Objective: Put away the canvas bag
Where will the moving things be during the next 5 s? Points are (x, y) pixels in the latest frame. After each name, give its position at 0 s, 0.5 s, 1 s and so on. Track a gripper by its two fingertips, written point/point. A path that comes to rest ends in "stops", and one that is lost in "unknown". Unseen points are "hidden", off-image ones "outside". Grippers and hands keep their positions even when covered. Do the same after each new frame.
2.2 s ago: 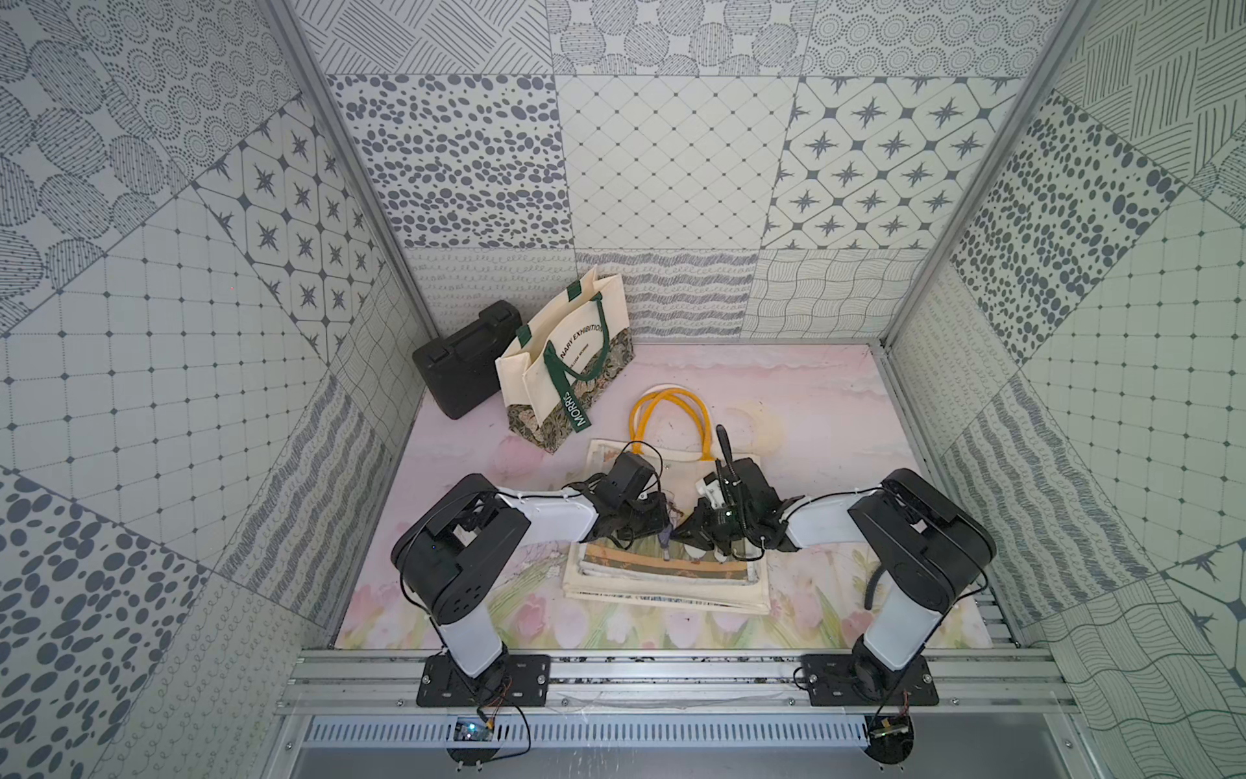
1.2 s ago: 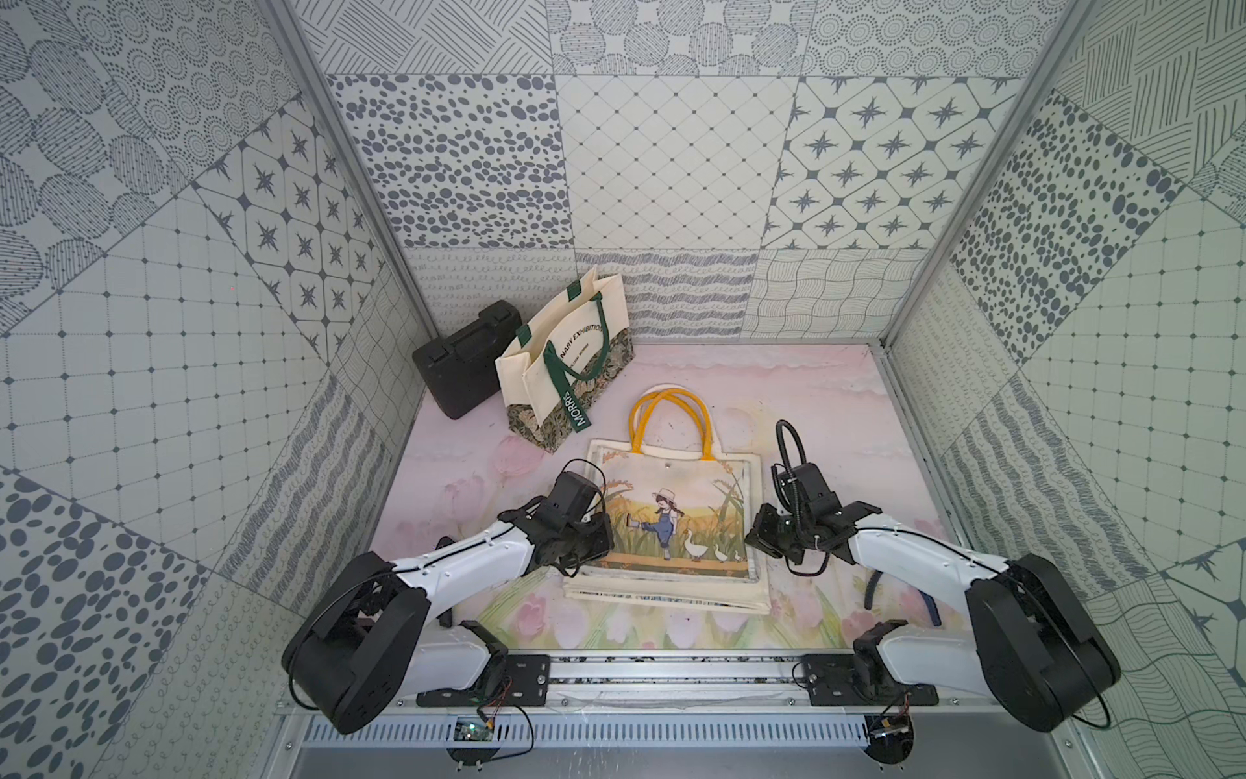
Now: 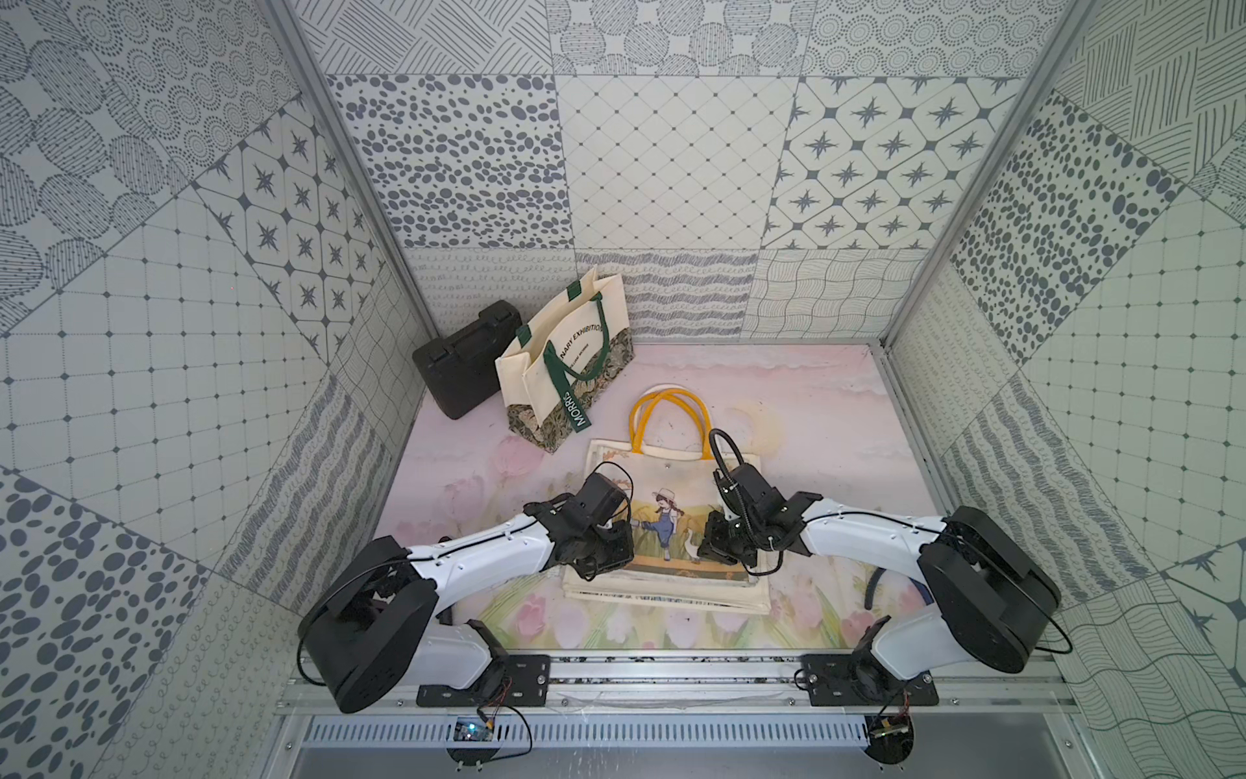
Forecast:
robot's left gripper: (630, 558)/(630, 558) (614, 556)/(614, 556) (609, 544)/(609, 544) (614, 523)/(615, 523) (606, 528)/(607, 528) (596, 520)/(596, 520) (580, 508)/(594, 504) (538, 475)/(584, 466) (509, 445)/(557, 428) (504, 437)/(551, 418) (519, 451)/(563, 433)
robot's right gripper: (699, 553)/(699, 553) (728, 550)/(728, 551) (758, 556)/(758, 556) (740, 543)/(741, 544) (719, 539)/(719, 540) (739, 543)/(740, 543) (745, 517)/(751, 519) (730, 460)/(779, 464) (725, 459)/(772, 461) (709, 453)/(753, 458) (713, 477)/(756, 488)

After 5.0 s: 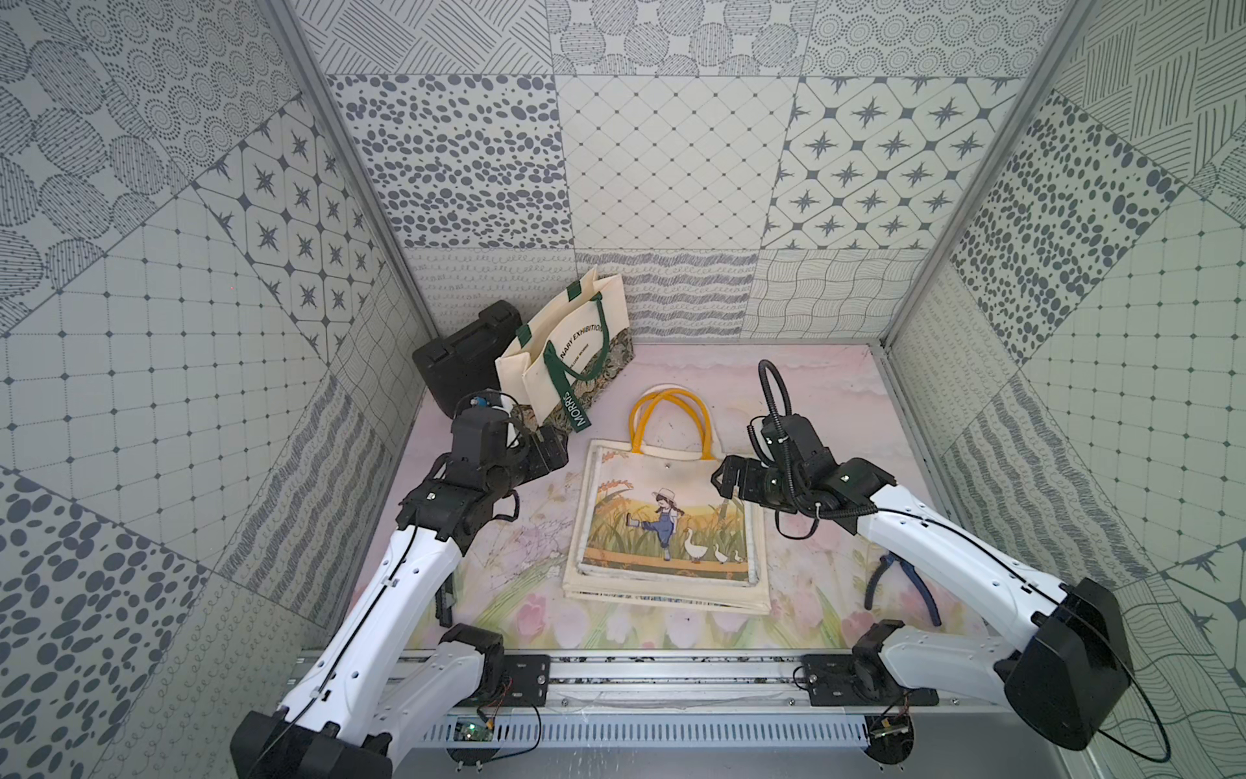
cream canvas bag with green handles: (568, 360) (568, 360) (568, 360) (569, 360) (570, 360) (570, 360) (570, 360) (570, 360) (574, 360) (572, 356) (638, 408)
robot's left gripper: (520, 453)/(564, 435) (530, 470)/(571, 451) (527, 467)/(572, 450) (497, 448)/(545, 433) (506, 421)/(552, 418) (494, 387)/(541, 390) (499, 365)/(544, 373) (510, 375)/(544, 383) (527, 379)/(529, 379) (525, 372)/(527, 373) (568, 381)/(570, 382)
robot's right gripper: (713, 478)/(756, 489) (718, 489)/(765, 498) (700, 481)/(745, 490) (698, 483)/(741, 491) (695, 482)/(737, 491) (698, 487)/(740, 497) (699, 490)/(740, 501) (702, 489)/(743, 501) (704, 493)/(743, 507) (706, 490)/(745, 503) (718, 457)/(761, 460)

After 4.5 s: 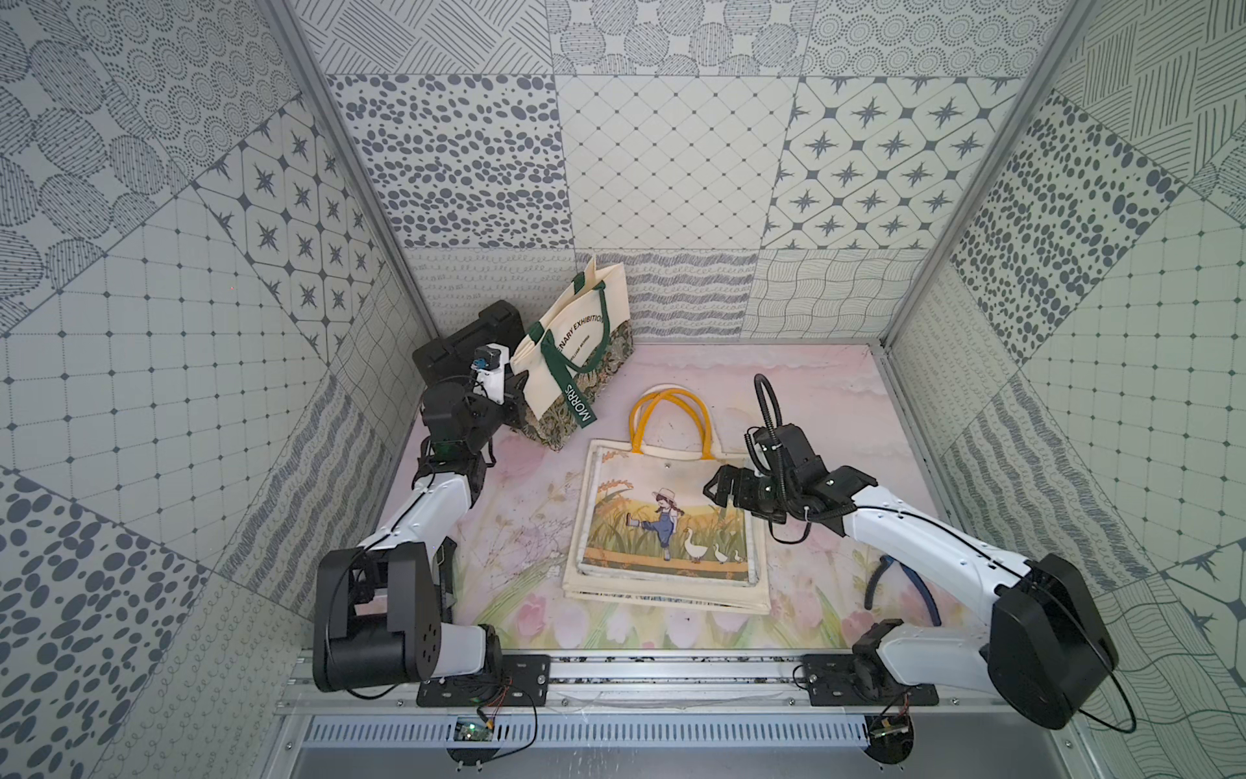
cream canvas bag with green handles: (572, 356) (638, 408) (704, 459) (726, 495) (736, 511) (744, 525) (744, 528) (744, 532) stops
robot's left gripper: (525, 372)/(527, 373) (568, 381)/(570, 382) (636, 440)/(636, 441) (659, 468)/(659, 470) (662, 478)/(662, 480) (661, 488)/(661, 489) (660, 489)/(660, 491) (659, 492)/(659, 494) (660, 487)/(661, 501) (673, 484)/(673, 500) (680, 491)/(680, 497)
robot's right gripper: (706, 490)/(745, 503) (718, 457)/(761, 460) (718, 434)/(756, 410) (719, 460)/(755, 432) (709, 479)/(737, 441) (676, 497)/(693, 454) (673, 518)/(686, 476) (678, 509)/(682, 494) (680, 513)/(682, 506) (684, 512)/(686, 506) (692, 493)/(694, 487)

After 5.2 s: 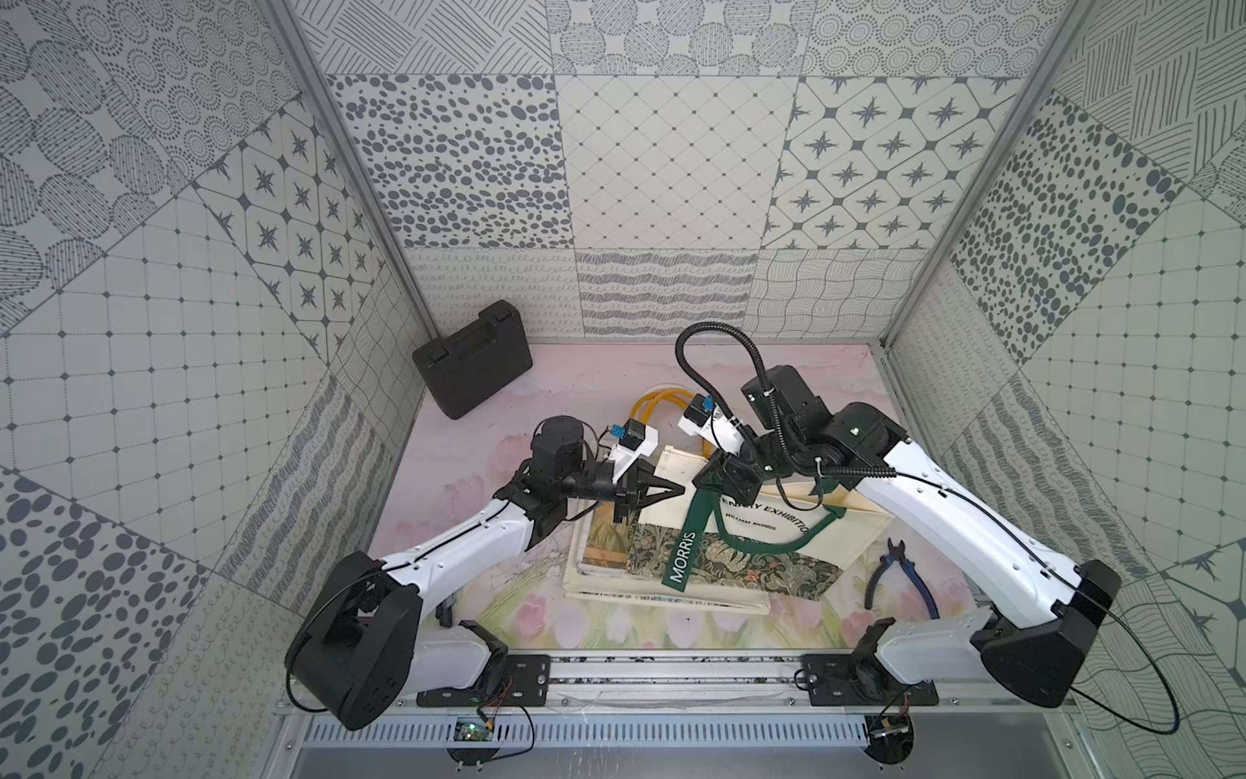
cream canvas bag with green handles: (755, 528) (759, 510) (769, 497) (785, 491) (788, 493) (750, 495) (745, 488) (744, 481) (751, 495) (755, 511) (736, 509)
robot's left gripper: (683, 490)/(683, 491) (684, 482)/(685, 489) (685, 482)/(686, 492) (685, 491)/(686, 501) (688, 502)/(688, 505) (686, 513)/(686, 516) (689, 515)/(689, 518) (684, 489)/(692, 511) (696, 456)/(707, 482) (714, 479)/(715, 479) (692, 482)/(693, 483)
robot's right gripper: (697, 480)/(700, 475) (710, 456)/(714, 453) (722, 442)/(725, 439) (735, 432)/(739, 429) (741, 432)/(745, 429) (737, 458)/(738, 450) (732, 450)/(734, 442) (739, 440)/(741, 432) (720, 466)/(721, 458) (710, 474)/(711, 467) (700, 481)/(701, 471)

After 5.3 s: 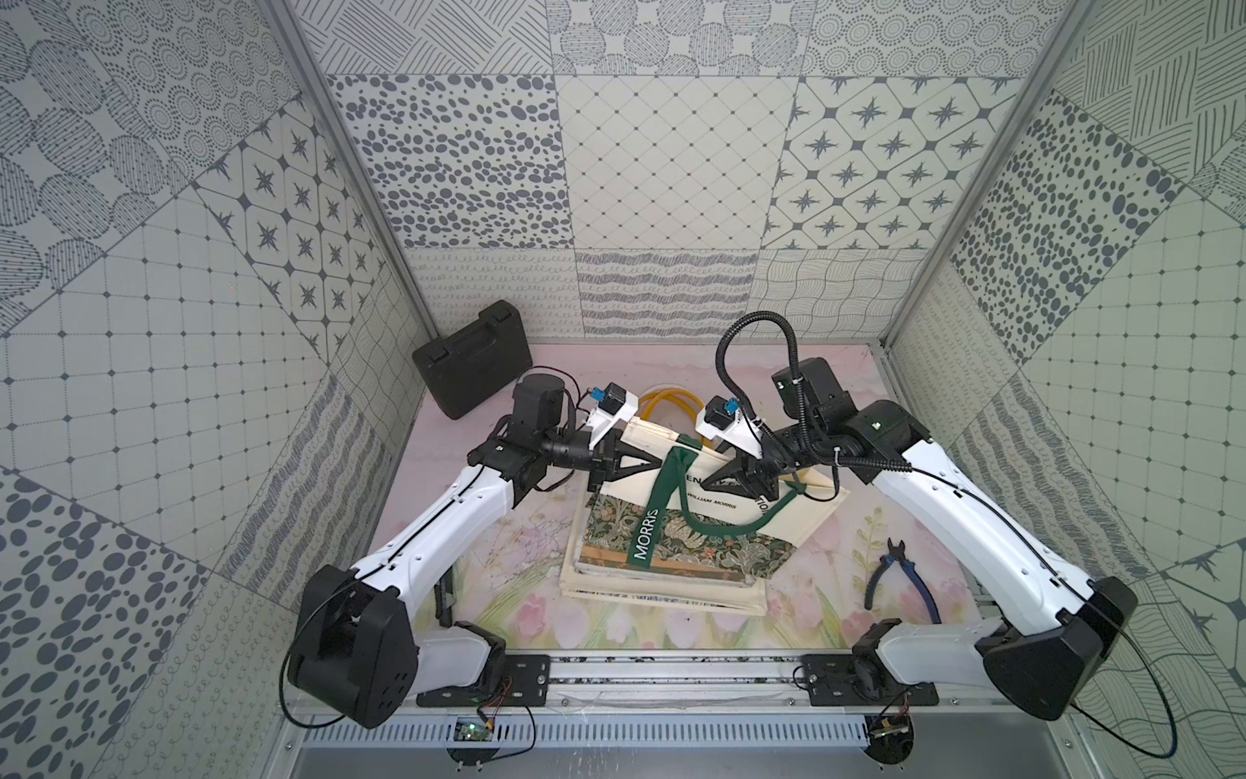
cream canvas bag with green handles: (709, 502) (666, 473) (663, 465) (659, 464) (656, 464) (652, 464) (654, 471) (668, 437) (682, 409) (728, 403) (718, 425)
robot's left gripper: (660, 460)/(660, 461) (630, 439)/(630, 440) (617, 435)/(617, 436) (615, 428)/(615, 429) (614, 432)/(614, 433) (612, 431)/(612, 432) (613, 427)/(613, 434) (601, 390)/(630, 412) (599, 393)/(641, 416) (570, 393)/(619, 414) (623, 404)/(666, 437)
robot's right gripper: (702, 487)/(704, 470) (697, 483)/(699, 465) (710, 462)/(718, 448) (720, 474)/(727, 459) (723, 502)/(734, 482) (733, 509)/(742, 494) (735, 513)/(737, 511) (748, 480)/(751, 479) (754, 436)/(757, 436) (780, 400)/(783, 401) (738, 417)/(741, 418)

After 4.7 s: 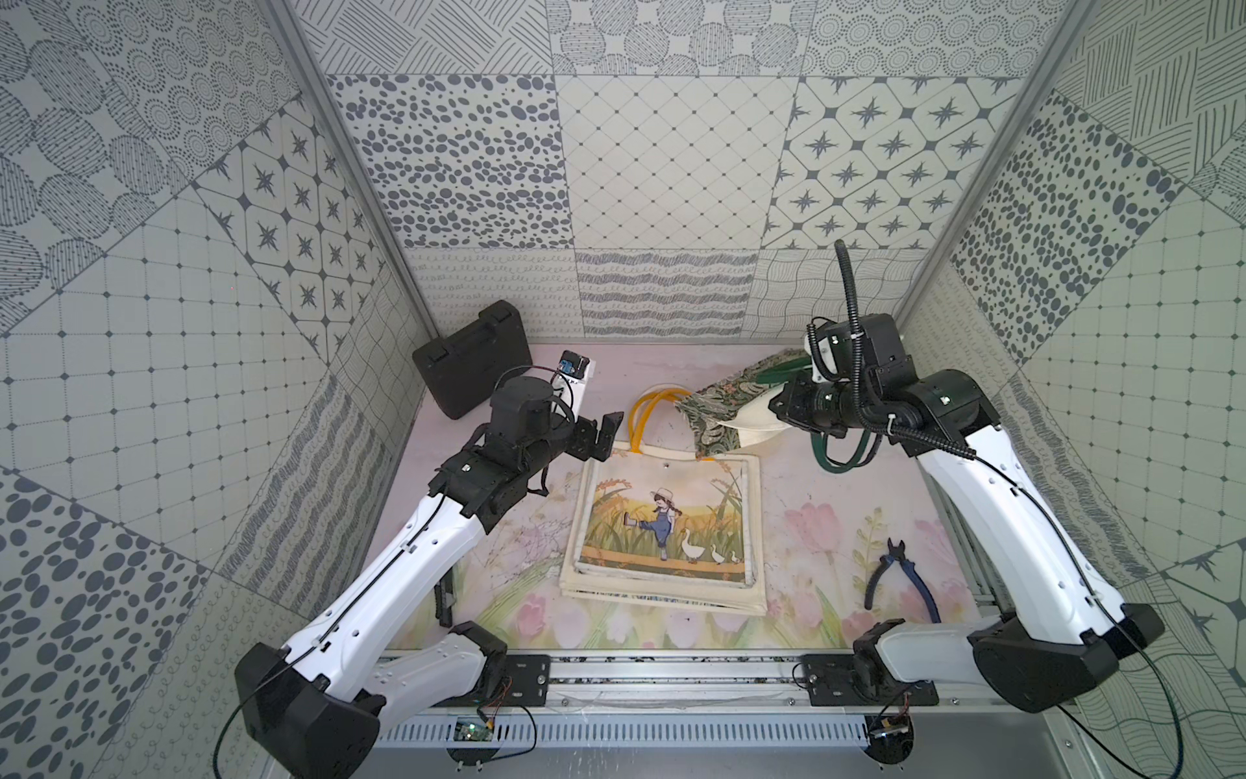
cream canvas bag with green handles: (755, 405) (716, 427) (710, 428) (707, 425) (708, 425) (715, 412) (723, 409) (723, 410) (708, 412) (715, 417) (727, 422)
robot's left gripper: (572, 393)/(621, 415) (659, 416)/(697, 460) (716, 441)/(745, 494) (715, 430)/(724, 442) (681, 424)/(705, 450) (672, 429)/(676, 433) (667, 433)/(670, 436) (666, 440)/(670, 443) (604, 419)/(643, 441) (586, 438)/(624, 457) (573, 445)/(610, 459)
robot's right gripper: (769, 404)/(772, 406) (731, 420)/(735, 421) (726, 423)/(729, 425) (725, 419)/(728, 421) (729, 415)/(731, 417) (729, 405)/(731, 407) (740, 398)/(742, 400) (742, 404)/(744, 406) (734, 400)/(736, 401) (735, 380)/(737, 381) (752, 404)/(755, 403)

